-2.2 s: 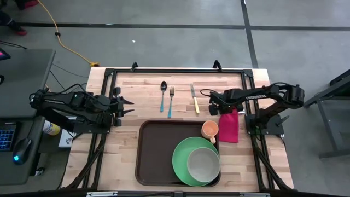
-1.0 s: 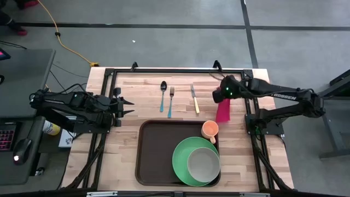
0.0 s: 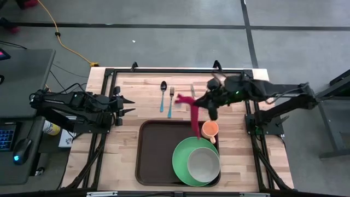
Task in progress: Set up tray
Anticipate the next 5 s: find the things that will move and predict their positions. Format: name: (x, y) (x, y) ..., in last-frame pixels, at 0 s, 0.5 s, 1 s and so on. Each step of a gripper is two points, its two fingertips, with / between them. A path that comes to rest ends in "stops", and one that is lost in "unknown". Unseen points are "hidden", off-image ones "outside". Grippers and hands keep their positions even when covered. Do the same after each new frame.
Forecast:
pink cloth napkin: (191, 111) (173, 132) (160, 137) (153, 158) (158, 165) (160, 160) (160, 154) (163, 155) (166, 160) (162, 155) (161, 154)
robot's right gripper: (193, 103)/(193, 103) (171, 130)/(171, 130) (157, 127)/(157, 127) (148, 148)/(148, 148) (160, 151)/(160, 151) (158, 145)/(158, 145) (154, 140)/(154, 140) (161, 152)/(161, 152) (160, 147)/(160, 147) (155, 142)/(155, 142) (154, 144)/(154, 144)

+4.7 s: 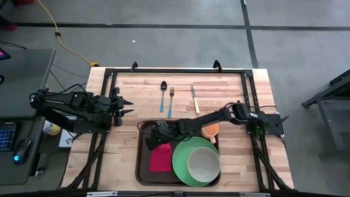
robot's right gripper: (155, 140)/(155, 140) (153, 143)/(153, 143) (149, 143)/(152, 141) (145, 136)/(148, 134) (149, 157)/(149, 157) (157, 151)/(157, 151) (158, 140)/(158, 140) (157, 137)/(157, 137) (159, 134)/(159, 134) (162, 134)/(162, 134) (162, 138)/(162, 138)

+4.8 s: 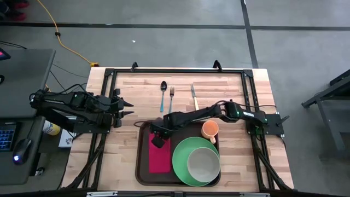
robot's right gripper: (163, 136)/(163, 136) (159, 139)/(159, 139) (159, 138)/(159, 138) (150, 145)/(150, 145) (158, 143)/(158, 143) (160, 144)/(160, 144) (154, 135)/(154, 135) (153, 142)/(153, 142) (158, 158)/(158, 158) (159, 168)/(159, 168) (158, 169)/(158, 169)

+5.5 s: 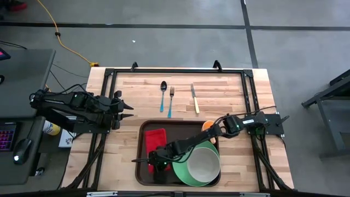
robot's right gripper: (152, 171)/(152, 171) (141, 161)/(141, 161) (174, 114)/(174, 114) (184, 100)/(188, 96) (190, 104)/(198, 101) (193, 104)/(200, 102) (193, 104)/(197, 102) (191, 104)/(196, 103) stops

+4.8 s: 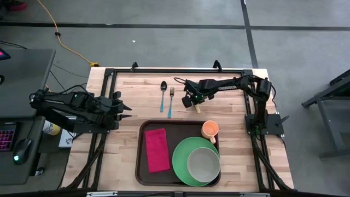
cream-handled knife: (195, 99) (192, 102) (188, 105) (189, 105) (189, 105) (189, 105) (188, 104) (182, 105) (186, 104) stops
robot's right gripper: (193, 105)/(194, 105) (195, 105)/(195, 104) (188, 103)/(188, 103) (181, 105)/(185, 104) (182, 106)/(187, 106) (181, 109)/(186, 109) (181, 110)/(185, 110) (177, 110)/(181, 109) (181, 109)/(185, 107) (179, 104)/(183, 102) (183, 108)/(190, 105)

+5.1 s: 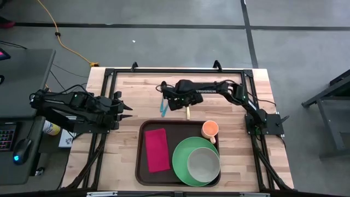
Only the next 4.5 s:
cream-handled knife: (187, 105) (188, 105) (187, 105) (187, 105) (187, 105) (186, 105) (186, 105) (183, 107) (178, 115) (167, 132)
robot's right gripper: (183, 106)/(190, 104) (184, 106)/(191, 104) (183, 112)/(190, 111) (183, 113)/(189, 112) (184, 114)/(187, 113) (184, 114)/(186, 113) (184, 113)/(185, 113) (186, 105)/(187, 104) (177, 119)/(178, 119) (167, 137)/(168, 137)

